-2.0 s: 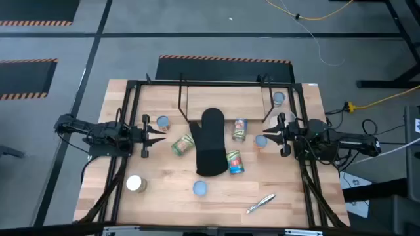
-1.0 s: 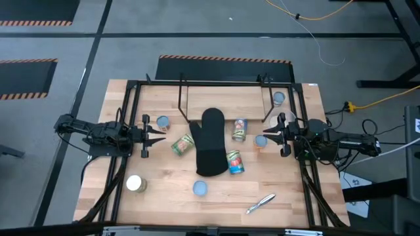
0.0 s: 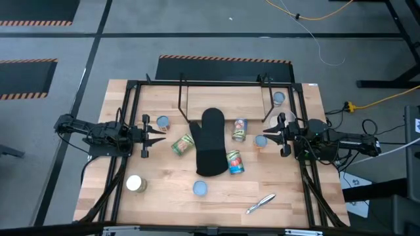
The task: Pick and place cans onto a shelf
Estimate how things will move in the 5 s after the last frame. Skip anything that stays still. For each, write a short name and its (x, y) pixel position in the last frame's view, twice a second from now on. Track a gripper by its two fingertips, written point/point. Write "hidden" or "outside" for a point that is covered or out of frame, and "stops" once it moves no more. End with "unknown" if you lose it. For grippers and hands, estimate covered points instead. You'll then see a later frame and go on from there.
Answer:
robot's left gripper: (166, 135)/(166, 138) (166, 134)/(166, 138) (161, 129)/(161, 132) (159, 125)/(158, 132) (166, 125)/(165, 131) (191, 127)/(191, 134) (207, 126)/(207, 132) (208, 132)/(208, 136) (196, 134)/(196, 139) (194, 136)/(193, 140) (192, 138)/(192, 142)

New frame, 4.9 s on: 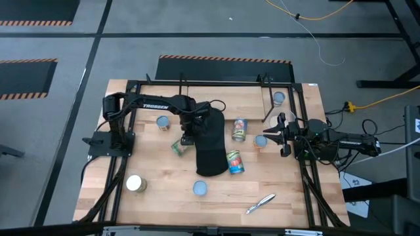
green-label can: (182, 145) (178, 146) (176, 146) (174, 145) (177, 143) (193, 139) (203, 141) hidden hidden hidden hidden
robot's left gripper: (193, 137)/(192, 142) (188, 139)/(188, 144) (187, 141)/(186, 143) (186, 142)/(186, 142) (190, 143)/(190, 143) (207, 140)/(207, 140) (219, 144)/(219, 144) (226, 149)/(226, 149) (224, 155)/(224, 155) (222, 156)/(222, 157) (218, 155)/(219, 158)

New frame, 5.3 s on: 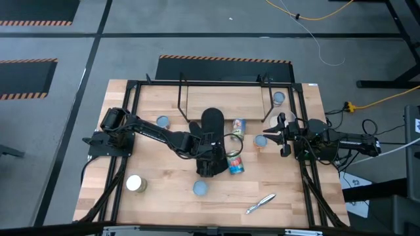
robot's left gripper: (216, 155)/(216, 158) (215, 156)/(215, 156) (223, 151)/(223, 151) (229, 128)/(229, 128) (226, 99)/(226, 99) (225, 93)/(225, 93) (224, 90)/(224, 90) (223, 88)/(223, 88) (222, 88)/(222, 89) (222, 87)/(223, 89) (224, 89)/(225, 92)

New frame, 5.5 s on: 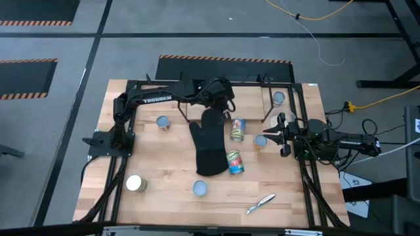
olive can with pale lid: (136, 184) (136, 184) (136, 184) hidden hidden hidden hidden hidden hidden hidden (212, 142)
robot's left gripper: (227, 104)/(228, 107) (211, 148)/(212, 151) (180, 174)/(183, 177) (149, 182)/(151, 185) (136, 179)/(140, 180) (137, 180)/(140, 180) (139, 179)/(142, 179) (138, 180)/(138, 180) (146, 180)/(146, 180) (182, 177)/(182, 177) (206, 140)/(206, 140)

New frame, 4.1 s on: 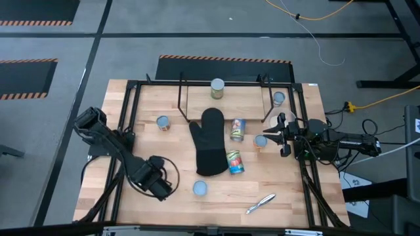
olive can with pale lid: hidden hidden (213, 132) (210, 101) (202, 86) (199, 89) stops
robot's left gripper: (151, 181)/(152, 181) (189, 171)/(189, 171) (208, 131)/(208, 131) (202, 94)/(202, 94) (197, 89)/(197, 89) (197, 91)/(197, 91) (197, 92)/(197, 92) (196, 92)/(196, 92) (197, 92)/(197, 92) (198, 91)/(198, 92) (202, 90)/(202, 92)

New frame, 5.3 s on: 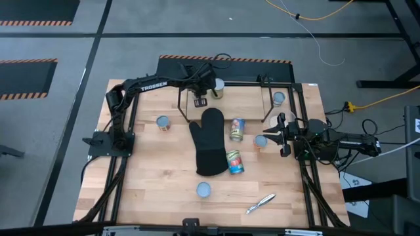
robot's left gripper: (205, 89)/(205, 91) (207, 98)/(207, 99) (193, 121)/(193, 122) (191, 141)/(191, 142) (191, 148)/(191, 148) (191, 151)/(191, 152) stops
robot's right gripper: (263, 135)/(263, 132) (264, 135)/(263, 130) (269, 133)/(268, 124) (254, 134)/(253, 125) (237, 143)/(235, 135) (230, 149)/(229, 142) (230, 153)/(230, 146) (233, 155)/(232, 149) (233, 155)/(233, 149) (235, 157)/(234, 152) (235, 157)/(234, 154)

